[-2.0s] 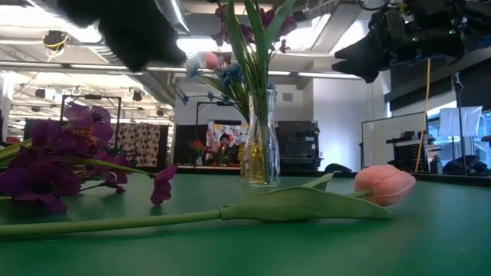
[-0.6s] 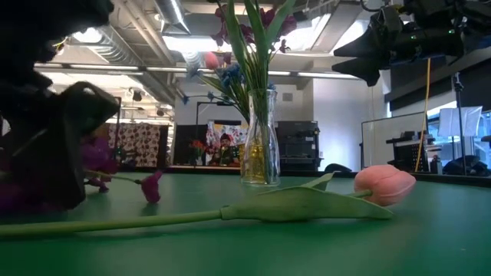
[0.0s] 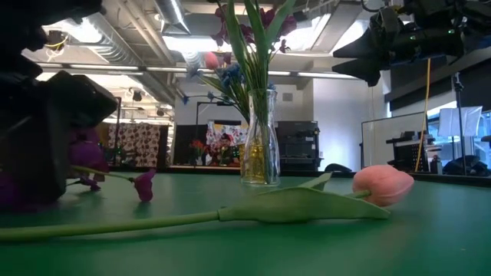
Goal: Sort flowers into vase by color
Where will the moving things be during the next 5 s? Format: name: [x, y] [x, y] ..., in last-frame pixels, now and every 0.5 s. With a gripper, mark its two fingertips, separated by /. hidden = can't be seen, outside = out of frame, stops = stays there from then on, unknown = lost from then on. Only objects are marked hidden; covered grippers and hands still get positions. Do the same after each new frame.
pink tulip: [275, 206] [276, 205] [279, 203] [282, 200] [314, 184] [315, 163] [312, 172] [310, 192] [310, 192] [306, 192] [301, 191]
robot's left gripper: [47, 200]/outside [52, 241]/outside [70, 221]/[23, 237] [73, 219]/[70, 220] [119, 163]/[119, 163] [157, 115]/[157, 115] [187, 104]/[187, 104] [230, 87]/[228, 85] [249, 158]/[246, 159] [254, 187]/[251, 191] [255, 201]/[255, 204]
robot's right gripper: [332, 54]/[332, 69] [332, 55]/[332, 69] [332, 55]/[332, 69] [332, 55]/[332, 70] [332, 55]/[332, 70] [332, 55]/[332, 70] [336, 49]/[332, 66] [344, 26]/[334, 46] [345, 23]/[335, 44] [345, 24]/[335, 45] [343, 28]/[334, 48]

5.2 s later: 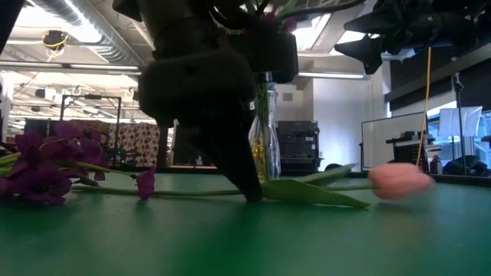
pink tulip: [299, 191] [326, 28] hidden hidden hidden hidden hidden hidden hidden hidden hidden
robot's left gripper: [256, 196]/[256, 196] [272, 53]/[272, 53] outside outside outside outside outside outside outside outside outside
robot's right gripper: [343, 28]/[334, 48] [344, 19]/[335, 40] outside outside outside outside outside outside outside outside outside

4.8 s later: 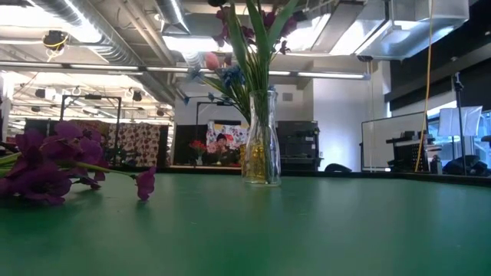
pink tulip: hidden [302, 6] [309, 10] [302, 17] [292, 25] [287, 34] [279, 56] [285, 70] [293, 79] stops
robot's left gripper: outside [167, 1]/outside [170, 26]/[174, 22] [173, 32]/[177, 27] [173, 32]/[177, 27] [173, 32]/[177, 27] [172, 34]/[176, 29] [172, 34]/[176, 29] [169, 30]/[173, 24] [166, 19]/[169, 12] [165, 20]/[167, 13]
robot's right gripper: outside [296, 11]/[296, 11] [303, 24]/[303, 24] [293, 43]/[293, 43] [278, 59]/[278, 59] [276, 71]/[276, 71] [272, 91]/[272, 91] [272, 96]/[272, 97] [275, 88]/[275, 96] [292, 92]/[292, 99] [317, 77]/[318, 83]

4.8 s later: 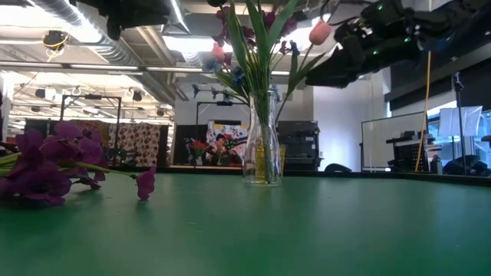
purple flower bunch: [42, 166] [42, 166] [42, 166] [42, 166] [42, 166] [49, 162] [66, 154] [83, 146] [150, 9] hidden hidden
robot's left gripper: [168, 19]/[169, 12] [160, 43]/[161, 37] [111, 81]/[108, 65] outside outside outside outside outside outside outside outside
robot's right gripper: [304, 76]/[305, 84] [332, 71]/[334, 76] [344, 60]/[346, 67] [345, 60]/[347, 66] [344, 60]/[347, 66] [345, 61]/[348, 67] [345, 61]/[348, 67] [344, 57]/[346, 64] [347, 53]/[349, 59] [353, 4]/[345, 22] outside

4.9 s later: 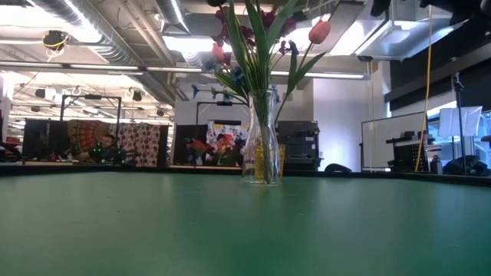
pink tulip: [293, 81] [293, 81] [293, 81] [293, 81] [293, 81] [293, 81] [293, 81] [293, 81] [293, 81] [289, 77] [287, 73]
purple flower bunch: hidden hidden hidden hidden hidden hidden hidden [332, 7] [326, 8] [300, 10] [281, 16]
robot's right gripper: outside outside outside outside outside outside outside outside [323, 10]/[322, 11] [293, 27]/[292, 28] [274, 42]/[274, 43]

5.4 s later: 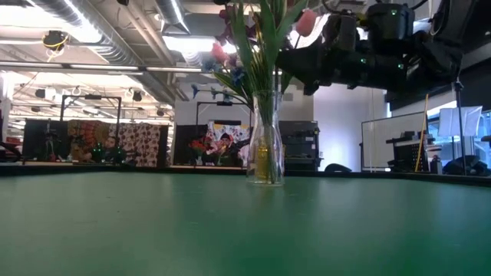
purple flower bunch: [279, 25] [281, 32] [279, 40] [277, 49] [276, 55] stops
robot's left gripper: outside outside outside outside outside [146, 5]/[146, 5] [142, 29]/[142, 29] [140, 55]/[140, 55] [136, 75]/[136, 75] stops
robot's right gripper: [271, 59]/[271, 60] [275, 50]/[272, 56] [291, 55]/[283, 69] [324, 46]/[317, 60] [355, 35]/[352, 39] [387, 26]/[387, 27] [385, 53]/[385, 53] [381, 64]/[381, 64] [385, 67]/[385, 67] [385, 72]/[385, 72] [385, 71]/[385, 72]

